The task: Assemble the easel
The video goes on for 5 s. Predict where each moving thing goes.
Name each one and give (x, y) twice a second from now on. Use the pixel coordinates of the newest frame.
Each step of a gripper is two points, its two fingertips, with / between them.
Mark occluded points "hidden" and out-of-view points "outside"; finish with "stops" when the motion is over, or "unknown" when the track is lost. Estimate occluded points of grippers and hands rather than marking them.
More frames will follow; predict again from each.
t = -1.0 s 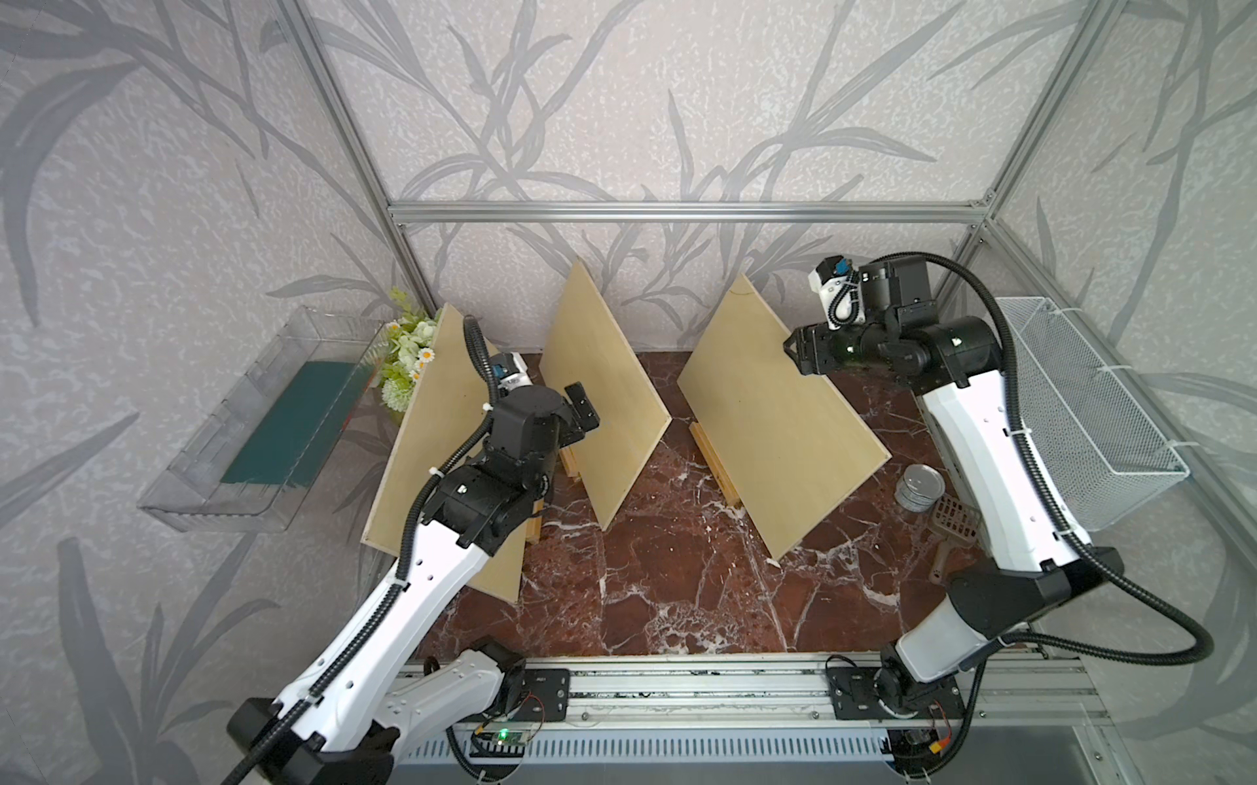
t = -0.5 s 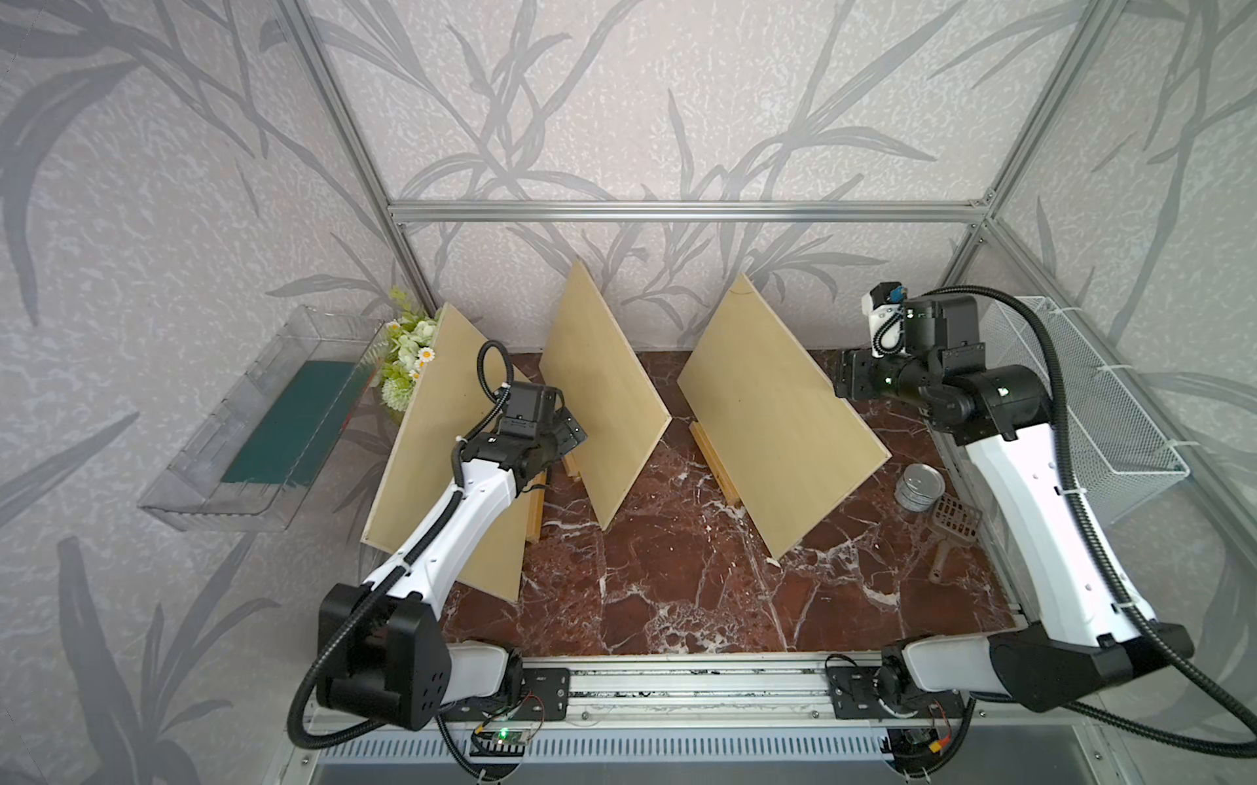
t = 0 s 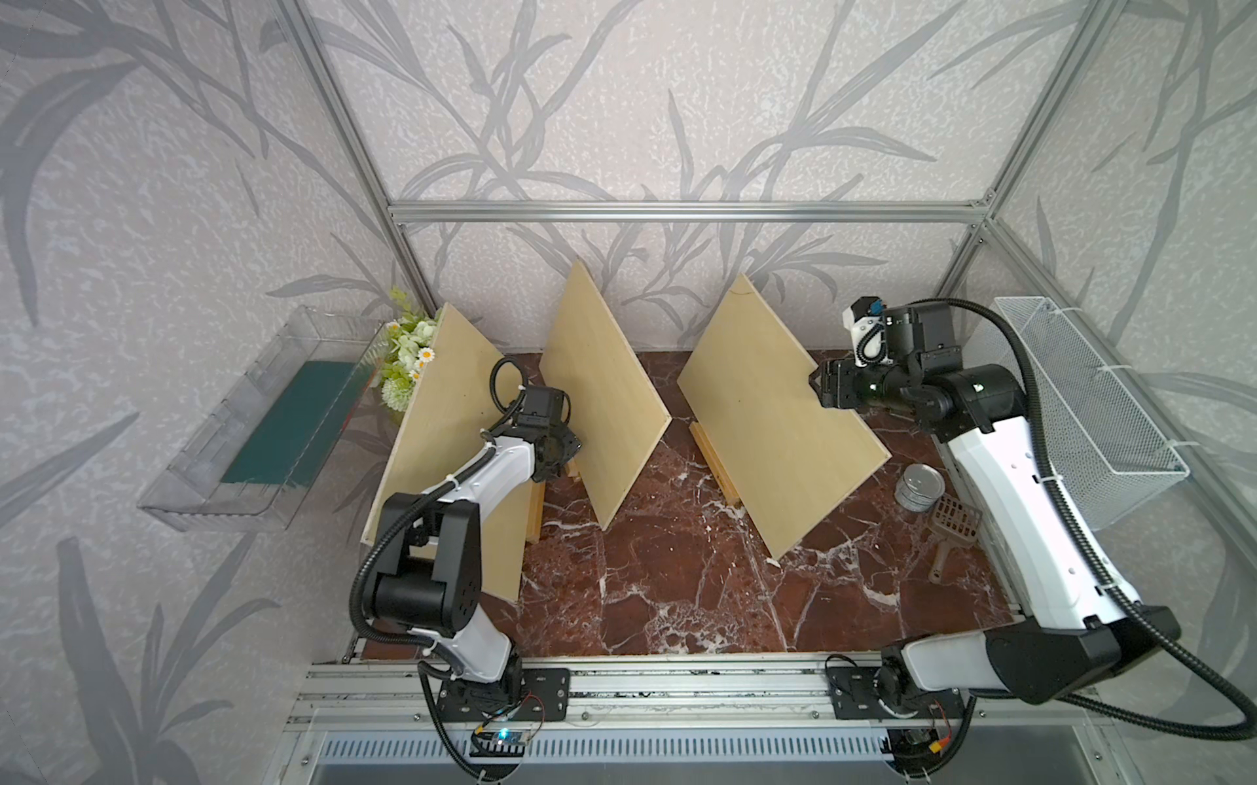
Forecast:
light plywood board: (599, 392) (609, 387) (642, 367) (654, 365) stops
light plywood board: (460, 461) (460, 461) (460, 461) (460, 461) (460, 461) (460, 461) (460, 461) (460, 461) (455, 460) (442, 457) (427, 453)
small wooden easel: (564, 444) (572, 440) (603, 428) (614, 426) stops
left gripper: (570, 436)/(577, 453) (581, 422)/(577, 449) (619, 414)/(611, 442) (637, 412)/(629, 440) (607, 417)/(606, 446) (572, 429)/(587, 449) (559, 433)/(581, 445) (555, 435)/(579, 442) (548, 437)/(571, 441) (537, 441)/(560, 443) (534, 449)/(557, 451)
right gripper: (811, 375)/(821, 402) (809, 375)/(819, 402) (819, 371)/(827, 398) (847, 381)/(851, 407) (867, 411)/(874, 435) (862, 454)/(867, 476) (851, 481)/(865, 482) (845, 493)/(866, 481) stops

